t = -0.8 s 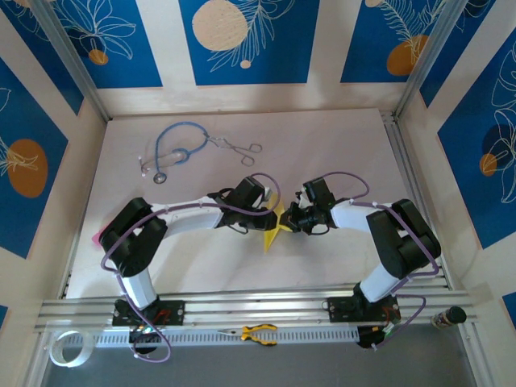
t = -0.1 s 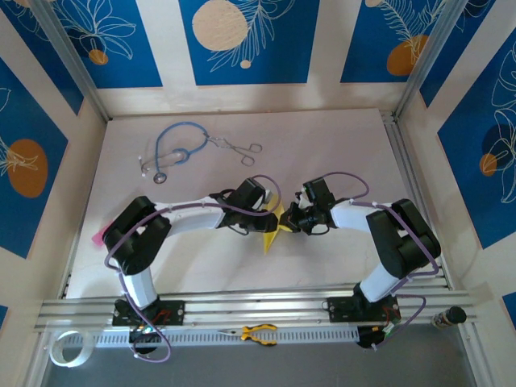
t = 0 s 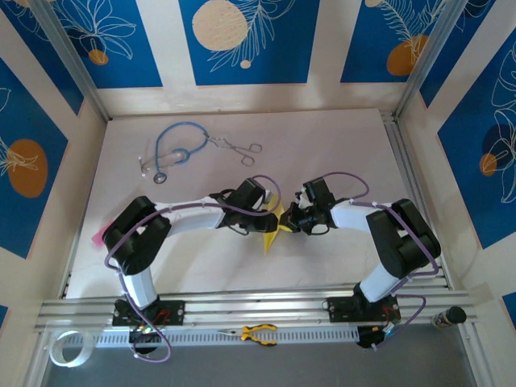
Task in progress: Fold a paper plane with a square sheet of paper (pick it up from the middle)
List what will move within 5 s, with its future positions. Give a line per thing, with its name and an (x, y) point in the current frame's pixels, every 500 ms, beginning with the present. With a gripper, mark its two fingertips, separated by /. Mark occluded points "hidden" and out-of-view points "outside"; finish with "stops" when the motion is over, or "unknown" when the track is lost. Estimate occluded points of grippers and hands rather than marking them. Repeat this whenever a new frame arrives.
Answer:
yellow paper plane: (272, 221) (272, 221) (272, 221) (272, 221) (271, 221) (264, 218) (259, 214) stops
robot's left gripper: (266, 227)/(275, 228) (265, 229)/(274, 230) (265, 232)/(273, 233) (267, 232)/(271, 233) (267, 234)/(271, 234) (263, 230)/(264, 231) (253, 221)/(254, 221) (251, 225)/(254, 225) (250, 226)/(254, 226) (250, 225)/(256, 225) (251, 224)/(261, 223)
robot's right gripper: (280, 224)/(280, 225) (280, 224)/(280, 224) (280, 224)/(280, 225) (280, 224)/(280, 224) (279, 224)/(280, 224) (279, 222)/(282, 224) (287, 218)/(293, 222) (288, 218)/(293, 222) (287, 219)/(293, 223) (289, 218)/(294, 222) (296, 213)/(301, 217)

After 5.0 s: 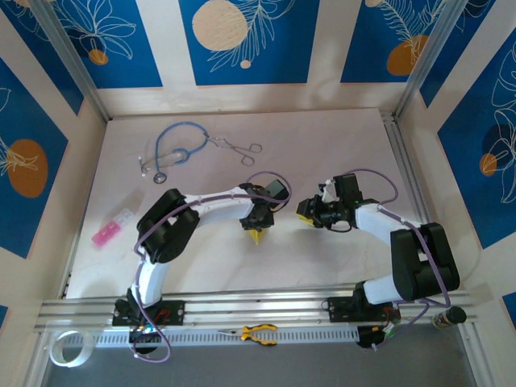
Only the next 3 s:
robot's left gripper: (251, 224)/(261, 223) (251, 223)/(260, 221) (250, 214)/(261, 213) (209, 187)/(233, 185) (146, 184)/(176, 182) (152, 183)/(180, 185) (146, 187)/(174, 187)
robot's right gripper: (296, 213)/(301, 217) (298, 211)/(303, 215) (303, 206)/(311, 212) (332, 179)/(349, 183) (339, 186)/(360, 187) (325, 188)/(344, 186) (325, 181)/(351, 180)

